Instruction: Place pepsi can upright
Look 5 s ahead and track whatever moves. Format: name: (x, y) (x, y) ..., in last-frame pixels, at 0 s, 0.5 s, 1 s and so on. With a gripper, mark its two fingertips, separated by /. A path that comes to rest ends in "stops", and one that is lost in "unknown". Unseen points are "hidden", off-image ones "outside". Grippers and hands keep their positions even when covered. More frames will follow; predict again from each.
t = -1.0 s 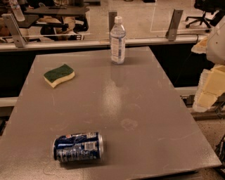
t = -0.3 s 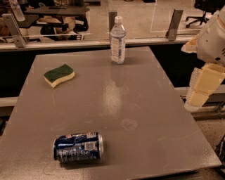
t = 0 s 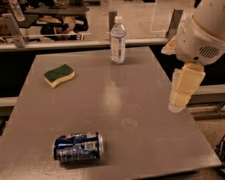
blue Pepsi can: (78, 147) (78, 147) (78, 147) (78, 147) (78, 147) (78, 147) (78, 147) (78, 147) (78, 147) (79, 144) (83, 128)
robot gripper with yellow fingers: (175, 110)/(162, 52) (152, 118)/(137, 58) (126, 134)/(108, 71) (106, 149)/(91, 85) (89, 161)/(77, 98) (77, 169)/(68, 107) (74, 173)/(67, 112) (71, 178)/(66, 117) (71, 177)/(67, 123) (72, 163)/(69, 130) (75, 141)/(75, 117)

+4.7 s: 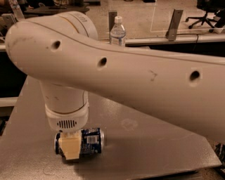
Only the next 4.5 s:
blue Pepsi can: (79, 142) (84, 121) (89, 100) (92, 89) (96, 87) (105, 91) (112, 94) (116, 96) (118, 99) (120, 101)
robot gripper with yellow fingers: (72, 158)/(70, 132) (77, 133)/(77, 109) (82, 108)/(84, 86) (86, 95)/(88, 75) (91, 92)/(91, 73) (101, 95)/(101, 76) (109, 98)/(109, 80) (114, 101)/(114, 83) (116, 104)/(117, 86) (118, 108)/(118, 88)

